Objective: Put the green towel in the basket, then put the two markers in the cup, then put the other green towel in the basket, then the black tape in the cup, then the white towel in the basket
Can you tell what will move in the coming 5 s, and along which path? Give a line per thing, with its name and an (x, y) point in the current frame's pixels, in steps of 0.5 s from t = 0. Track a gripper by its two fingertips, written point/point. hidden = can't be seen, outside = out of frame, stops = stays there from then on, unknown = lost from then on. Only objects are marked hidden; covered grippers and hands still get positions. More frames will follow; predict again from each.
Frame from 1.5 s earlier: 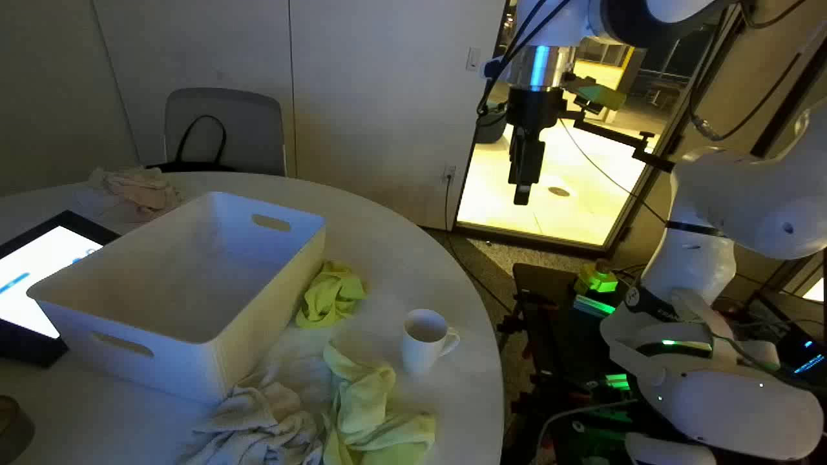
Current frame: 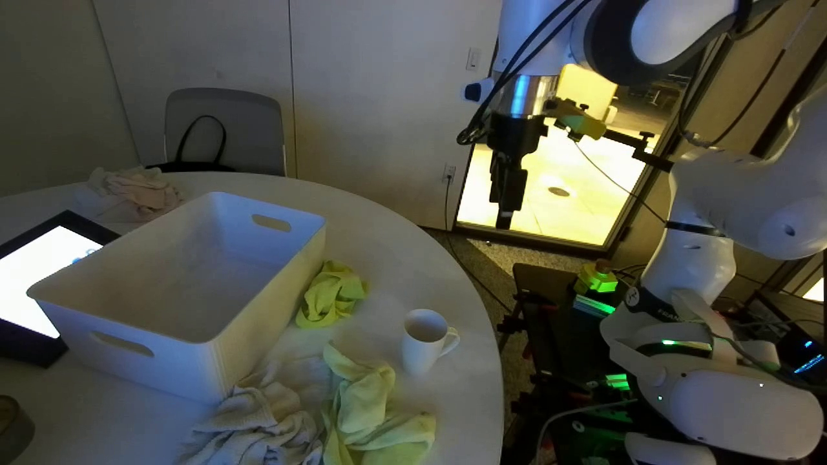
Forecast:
light green towel: (371, 413) (371, 413) (371, 413) (371, 413) (371, 413) (371, 413) (371, 413) (371, 414) (370, 416) (346, 362) (322, 307)
gripper: (493, 201)/(501, 226) (449, 223)/(453, 250) (414, 257)/(419, 287) (401, 304)/(417, 341) (392, 332)/(416, 373) (383, 370)/(410, 412) (365, 381)/(392, 425) (361, 391)/(377, 418) (353, 392)/(355, 396) (328, 350)/(330, 354) (297, 247)/(297, 250)

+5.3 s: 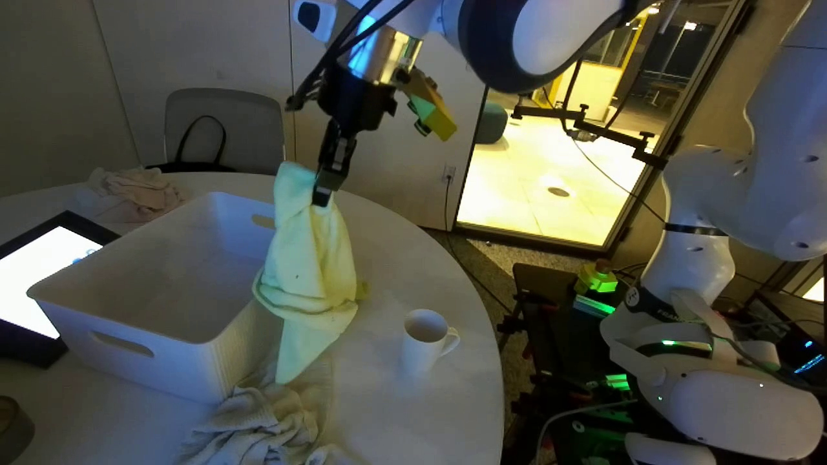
light green towel: (306, 271) (323, 258) (339, 245) (331, 228) (275, 202) (206, 168) (169, 140) (182, 198) (209, 293) stops
gripper: (317, 198)/(317, 201) (388, 163)/(388, 165) (387, 156)/(386, 158) (342, 147)/(341, 148) (274, 124)/(272, 124) (205, 79)/(201, 78) (174, 38)/(169, 35) (232, 84)/(199, 76) (320, 108)/(281, 108) (395, 153)/(364, 161) (432, 200)/(404, 213)

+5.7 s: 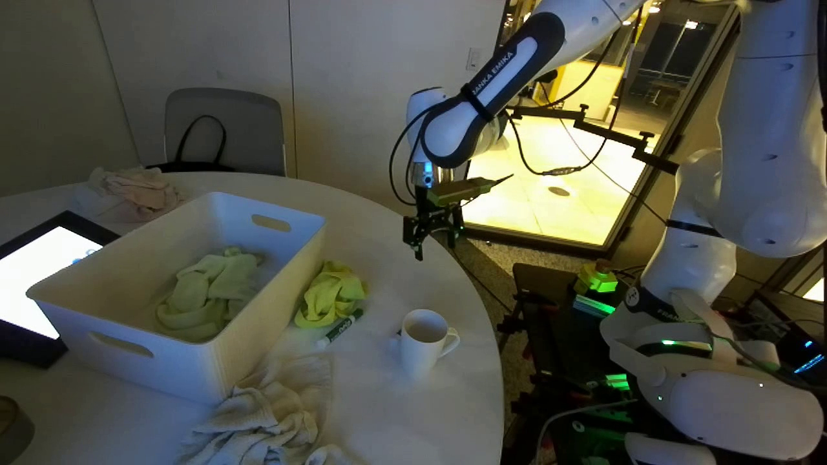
black marker: (403, 329) (403, 329) (403, 329) (403, 329) (403, 329) (403, 329) (403, 329) (403, 329) (403, 329) (402, 328) (398, 308)
gripper: (451, 247)/(421, 258) (448, 272)/(416, 279) (442, 290)/(408, 298) (439, 309)/(401, 316) (445, 315)/(406, 321) (444, 327)/(404, 334) (430, 323)/(392, 327) (426, 324)/(389, 326) (416, 317)/(387, 319) (401, 314)/(391, 314) (402, 303)/(393, 304)

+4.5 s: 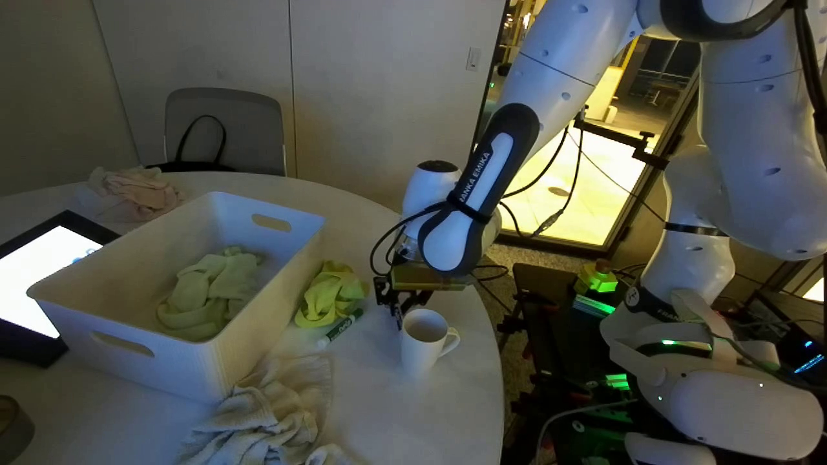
black marker: (402, 328) (398, 307) (394, 286) (397, 280) (403, 284) (408, 287) (408, 287) (407, 288) (406, 288) (401, 290) (398, 292)
gripper: (401, 314)/(391, 314) (401, 301)/(392, 302) (393, 275)/(384, 277) (390, 259)/(381, 261) (395, 262)/(387, 265) (400, 277)/(392, 281) (397, 289)/(389, 293) (400, 286)/(392, 289) (396, 273)/(388, 275) (389, 271)/(380, 273) (387, 278)/(379, 281)

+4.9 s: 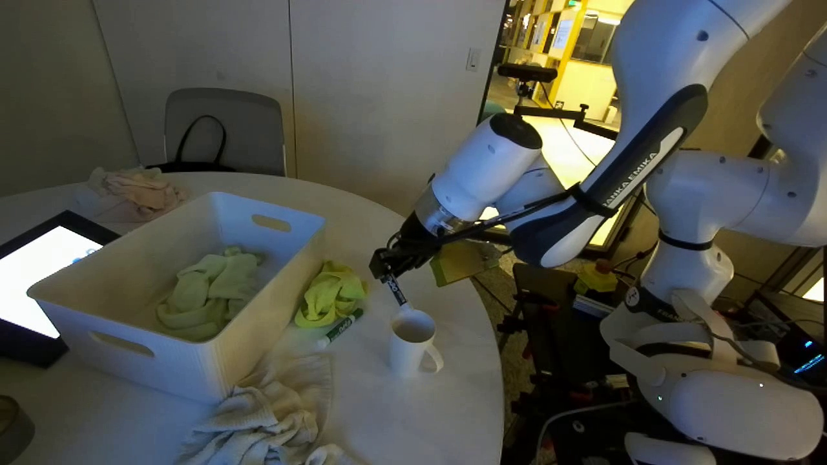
black marker: (397, 291) (403, 303) (406, 309) (404, 316) (410, 333) stops
gripper: (387, 278)/(379, 281) (393, 289)/(385, 292) (394, 295)/(386, 298) (391, 302)/(383, 307) (395, 289)/(375, 304) (404, 275)/(382, 297) (412, 269)/(390, 300) (392, 274)/(373, 311) (366, 289)/(347, 325) (365, 296)/(348, 331) (374, 308)/(364, 344)

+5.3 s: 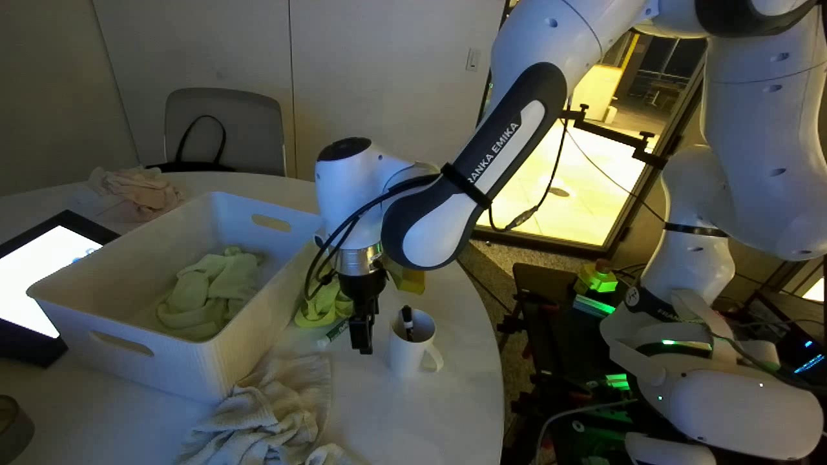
green marker: (340, 328) (340, 328) (340, 328) (340, 328) (340, 328) (338, 328) (336, 327) (337, 325) (341, 328) (347, 324) (353, 317)
gripper: (372, 313)/(367, 350) (365, 316)/(364, 353) (358, 316)/(358, 351) (354, 318)/(355, 351) (352, 316)/(353, 349) (349, 315)/(349, 348) (345, 313)/(344, 345) (343, 315)/(341, 340) (342, 325)/(342, 333) (348, 327)/(348, 335) (359, 320)/(359, 328)

